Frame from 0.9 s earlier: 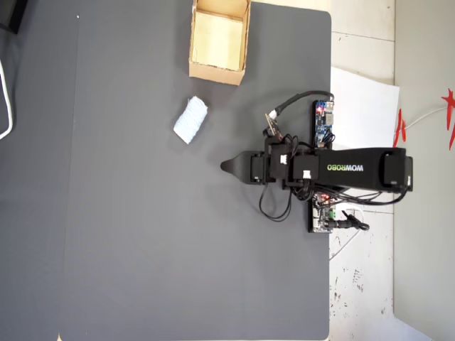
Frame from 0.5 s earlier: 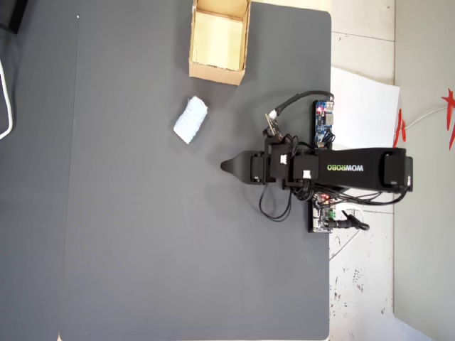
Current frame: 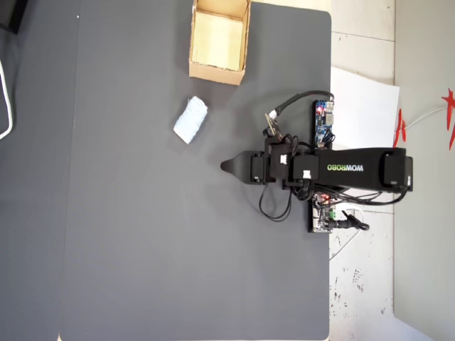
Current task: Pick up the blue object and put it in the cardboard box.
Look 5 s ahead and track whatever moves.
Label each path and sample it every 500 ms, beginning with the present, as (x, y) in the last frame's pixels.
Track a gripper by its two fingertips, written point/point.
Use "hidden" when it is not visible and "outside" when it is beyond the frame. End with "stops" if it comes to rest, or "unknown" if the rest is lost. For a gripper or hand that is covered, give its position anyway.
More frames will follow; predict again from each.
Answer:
light blue yarn spool: (191, 120) (191, 120) (191, 120) (191, 120) (191, 120) (191, 120) (191, 120) (191, 120) (191, 121) (191, 107) (218, 36)
black robot gripper: (221, 166)/(223, 166) (221, 166)/(223, 166) (221, 166)/(223, 166) (221, 164)/(224, 166) (219, 158)/(227, 166) (202, 140)/(215, 158) (186, 120)/(203, 141) (178, 112)/(198, 129) (179, 117)/(197, 126) (179, 104)/(195, 116) (210, 23)/(215, 51)

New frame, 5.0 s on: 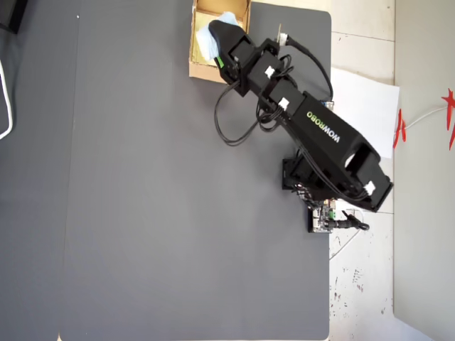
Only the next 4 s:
light blue yarn spool: (218, 36) (221, 33) (223, 48) stops
black robot gripper: (210, 23)/(215, 51) (215, 18)/(218, 50) (217, 31)/(220, 60) (213, 80)/(218, 99) (213, 128)/(218, 139) (218, 151)/(220, 153) (219, 156)/(221, 158) (220, 162)/(223, 163) (221, 165)/(223, 166)

